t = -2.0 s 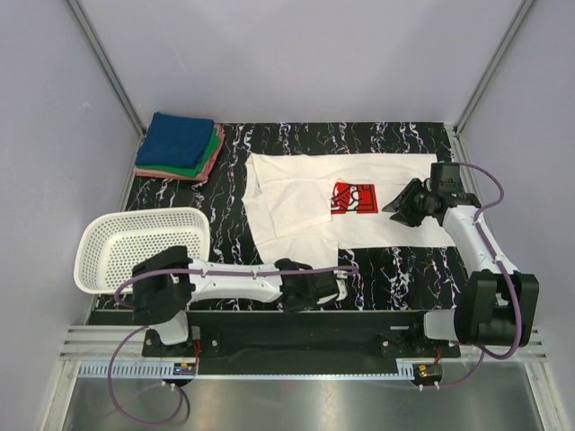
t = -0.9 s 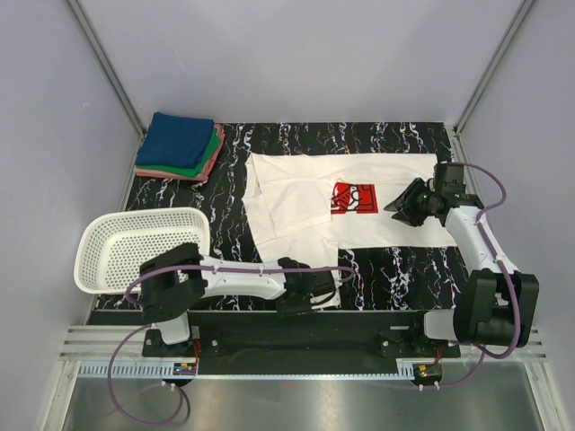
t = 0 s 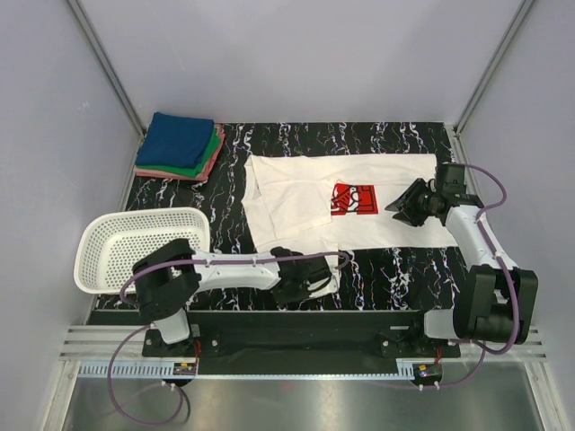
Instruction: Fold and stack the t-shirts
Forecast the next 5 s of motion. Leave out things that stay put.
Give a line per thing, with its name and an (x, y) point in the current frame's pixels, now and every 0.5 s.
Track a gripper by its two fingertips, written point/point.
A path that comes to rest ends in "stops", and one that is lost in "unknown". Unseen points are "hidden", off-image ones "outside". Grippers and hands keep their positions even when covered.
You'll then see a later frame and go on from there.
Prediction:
white t-shirt with red print: (340, 210) (341, 208) (341, 207) (342, 207) (343, 204) (344, 199) (344, 194) (346, 189) (347, 187) stops
robot's left gripper: (282, 296)/(282, 296) (287, 276)/(287, 276) (284, 266)/(284, 266) (282, 260)/(282, 260) (268, 218)/(268, 218) (258, 184)/(258, 184) (261, 167)/(261, 167) (263, 158)/(263, 158) (267, 154)/(267, 154) (267, 151)/(267, 151) (267, 140)/(267, 140)
robot's right gripper: (387, 207)/(394, 215) (419, 216)/(425, 226) (450, 236)/(456, 248) (454, 243)/(455, 244) (452, 232)/(452, 232) (457, 207)/(457, 207) (452, 203)/(452, 203) (451, 193)/(451, 193) (451, 190)/(451, 190) (450, 190)/(450, 190) (449, 184)/(449, 184)

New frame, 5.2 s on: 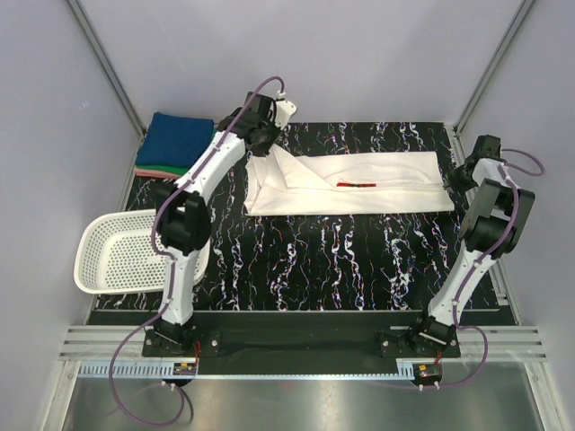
robot's left gripper: (268, 144)/(268, 144) (267, 149)/(267, 149) (261, 137)/(270, 144) (250, 179)/(263, 184) (253, 209)/(265, 211) (252, 211)/(266, 212) (254, 209)/(269, 210) (254, 212)/(269, 213) (251, 208)/(264, 208) (257, 211)/(257, 211) (253, 223)/(253, 223)
robot's right gripper: (445, 187)/(445, 187) (442, 185)/(442, 185) (442, 176)/(449, 187) (439, 186)/(443, 190) (434, 200)/(438, 204) (434, 204)/(439, 209) (432, 189)/(433, 190) (429, 194)/(429, 195) (430, 195)/(430, 195) (431, 197)/(431, 197) (432, 206)/(432, 206)

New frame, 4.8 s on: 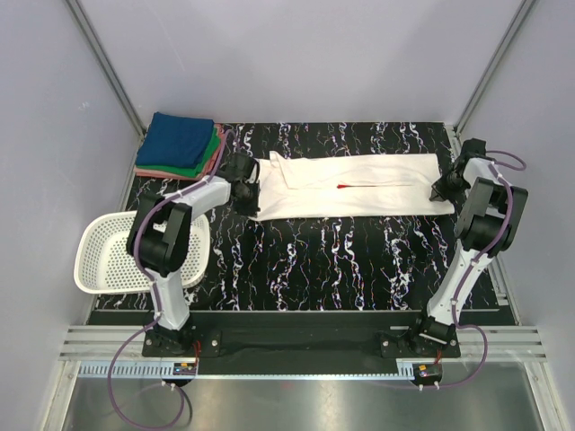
white t-shirt with red print: (348, 187) (346, 197) stops
robot's left gripper: (256, 215)/(256, 215) (251, 225)/(251, 225) (244, 213)/(255, 212) (216, 175)/(230, 173) (200, 186)/(216, 183) (195, 184)/(212, 181) (202, 185)/(218, 182) (207, 183)/(223, 179) (209, 182)/(225, 179) (213, 182)/(229, 178) (218, 181)/(234, 177)
robot's right gripper: (432, 199)/(432, 199) (433, 210)/(433, 210) (417, 190)/(425, 196) (302, 182)/(314, 178) (280, 205)/(289, 196) (293, 193)/(295, 190) (307, 180)/(309, 179) (308, 178)/(318, 174) (304, 170)/(315, 166) (317, 165)/(317, 165) (321, 164)/(321, 164)

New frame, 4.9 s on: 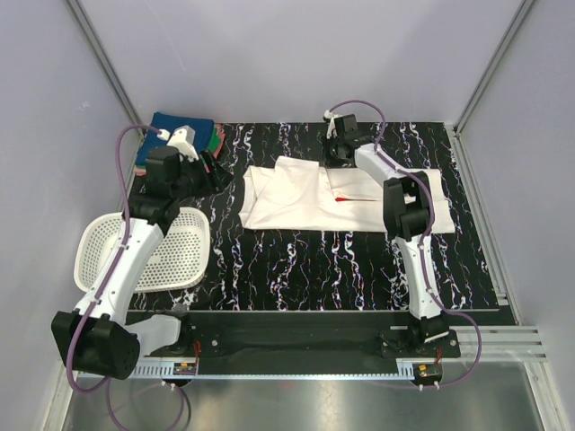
robot's left gripper: (217, 180)/(233, 177) (220, 183)/(236, 179) (221, 184)/(237, 180) (220, 184)/(237, 180) (220, 188)/(237, 184) (220, 189)/(237, 186) (220, 190)/(237, 186) (220, 190)/(237, 187) (220, 190)/(237, 186) (220, 188)/(238, 184) (262, 180)/(279, 178)
robot's right gripper: (321, 164)/(321, 164) (317, 167)/(317, 167) (304, 183)/(305, 183) (301, 188)/(310, 183) (293, 164)/(307, 158) (292, 163)/(303, 159) (291, 167)/(302, 162) (294, 164)/(294, 164) (275, 178)/(275, 178) (279, 186)/(285, 183) (309, 188)/(312, 187)

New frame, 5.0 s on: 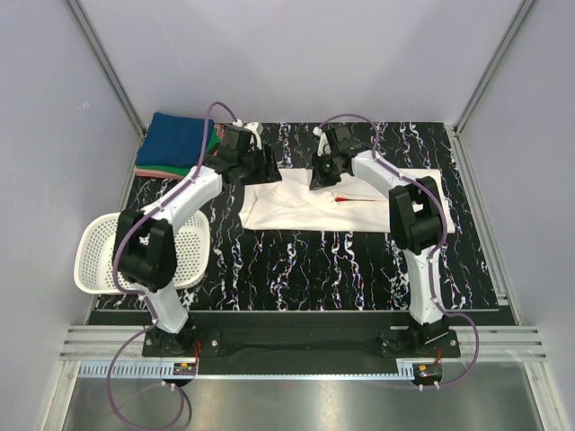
robot's left gripper: (264, 180)/(280, 178) (271, 183)/(286, 180) (261, 181)/(276, 176) (261, 186)/(275, 182) (261, 188)/(274, 184) (268, 186)/(268, 186) (260, 184)/(270, 181) (261, 183)/(271, 180) (260, 185)/(272, 183) (269, 179)/(269, 179) (276, 163)/(276, 163)
robot's right gripper: (311, 188)/(313, 187) (315, 190)/(324, 190) (316, 190)/(326, 197) (300, 199)/(309, 206) (299, 204)/(307, 210) (304, 205)/(304, 205) (306, 202)/(306, 202) (305, 200)/(305, 200) (305, 200)/(305, 200) (310, 198)/(310, 198) (320, 173)/(320, 173)

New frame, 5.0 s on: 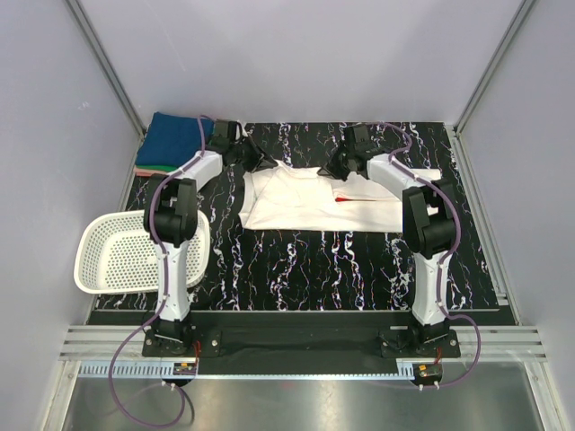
robot's left gripper: (276, 164)/(276, 164) (276, 166)/(276, 166) (270, 188)/(270, 188) (270, 204)/(270, 204) (263, 187)/(271, 181) (263, 186)/(273, 182) (266, 185)/(276, 181) (272, 183)/(272, 183) (266, 181)/(267, 181) (262, 184)/(269, 180) (263, 182)/(270, 178)
robot's right gripper: (320, 173)/(320, 173) (324, 164)/(324, 164) (324, 181)/(324, 181) (325, 195)/(325, 195) (325, 198)/(331, 201) (321, 179)/(329, 181) (320, 184)/(328, 187) (325, 184)/(325, 184) (331, 191)/(331, 191) (326, 182)/(331, 184) (321, 178)/(328, 180)

